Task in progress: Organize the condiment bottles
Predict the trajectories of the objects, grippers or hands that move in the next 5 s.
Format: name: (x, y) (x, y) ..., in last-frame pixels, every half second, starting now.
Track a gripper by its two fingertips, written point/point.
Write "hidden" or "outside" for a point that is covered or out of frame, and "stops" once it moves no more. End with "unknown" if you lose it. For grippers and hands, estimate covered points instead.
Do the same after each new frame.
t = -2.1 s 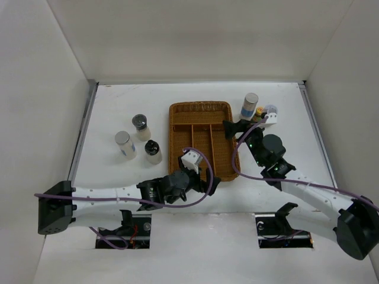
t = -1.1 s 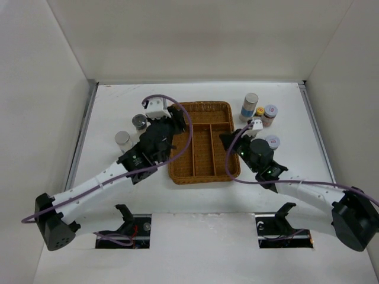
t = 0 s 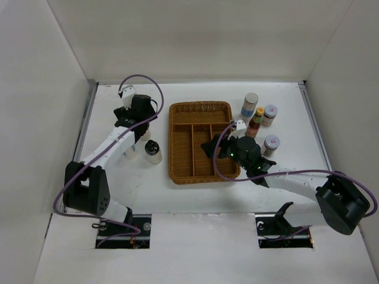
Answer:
spice grinder with dark clear top: (141, 127) (141, 127) (160, 109) (181, 97) (183, 109) (180, 110) (180, 110) (180, 110) (180, 110) (180, 110) hidden
white bottle with black cap: (153, 152) (153, 152) (153, 152) (153, 152) (153, 152) (153, 152) (153, 152) (154, 149) (155, 143) (163, 138) (180, 134)
robot's left gripper: (130, 122)/(148, 114) (135, 123)/(146, 117) (140, 101)/(153, 95) (178, 96)/(191, 93) (174, 101)/(186, 99) (168, 101)/(188, 98) (142, 134)/(163, 130) (145, 146)/(162, 143) (146, 145)/(158, 143) (161, 116)/(175, 114) (176, 126)/(188, 126)

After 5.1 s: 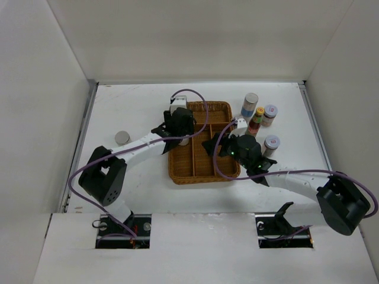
silver-lidded shaker with blue label: (126, 145) (126, 145) hidden (126, 145) hidden (171, 139) (176, 145) (179, 149) stops
robot's left gripper: (176, 125)/(188, 125) (156, 116)/(176, 113) (112, 140)/(131, 131) (117, 141)/(131, 134) (124, 140)/(136, 135) (158, 126)/(172, 125) (171, 142)/(183, 143) (160, 143)/(182, 143) (134, 147)/(152, 139) stops
robot's right gripper: (202, 142)/(216, 140) (202, 142)/(217, 139) (202, 143)/(217, 140) (202, 143)/(217, 140) (202, 143)/(217, 140) (207, 140)/(222, 138) (213, 136)/(228, 135) (224, 125)/(233, 125) (246, 85)/(265, 88) (243, 99)/(262, 100) (244, 100)/(261, 101)

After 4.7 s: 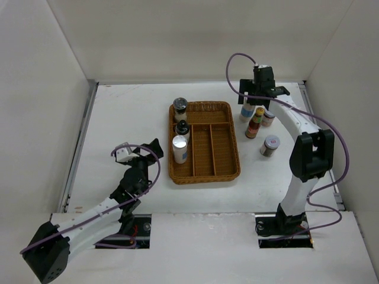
silver-lidded shaker with blue label: (249, 107) (249, 107) (243, 86) (203, 104) (204, 110) stops
red sauce bottle with yellow cap: (255, 123) (255, 123) (255, 123) (255, 123) (255, 123) (255, 123) (255, 123) (255, 123) (246, 117) (216, 122) (204, 131)
robot's right gripper: (242, 101)/(261, 102) (246, 99)/(259, 100) (246, 77)/(259, 79) (198, 91)/(211, 88) (199, 105)/(211, 102) (206, 103)/(226, 99) (255, 102)/(276, 106) (255, 108)/(267, 111) (253, 108)/(261, 109) (210, 105)/(218, 104) (198, 117)/(205, 115)

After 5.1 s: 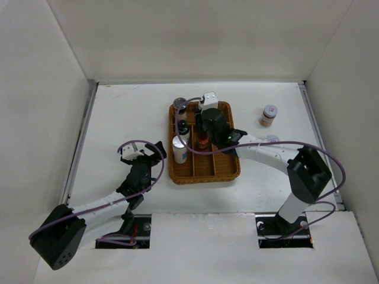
dark jar with white lid: (270, 146) (270, 146) (270, 146) hidden hidden (221, 131) stops
robot's right gripper: (197, 120)/(205, 118) (203, 115)/(223, 112) (267, 131)/(286, 141) (268, 137)/(281, 144) (231, 117)/(246, 119) (216, 125)/(230, 126) (214, 124)/(230, 125) (249, 104)/(268, 111) (262, 106)/(279, 113) (263, 115)/(276, 120) (234, 126)/(249, 128)

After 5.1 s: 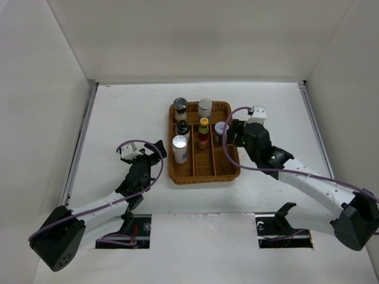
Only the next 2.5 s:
robot's left gripper: (143, 148)/(160, 140) (139, 146)/(156, 138) (137, 148)/(153, 139) (134, 151)/(151, 141) (137, 152)/(155, 143) (140, 154)/(159, 146)
robot's right gripper: (228, 130)/(243, 131) (219, 150)/(233, 149) (216, 142)/(235, 141) (260, 124)/(274, 134) (259, 129)/(270, 141) (258, 129)/(270, 141)

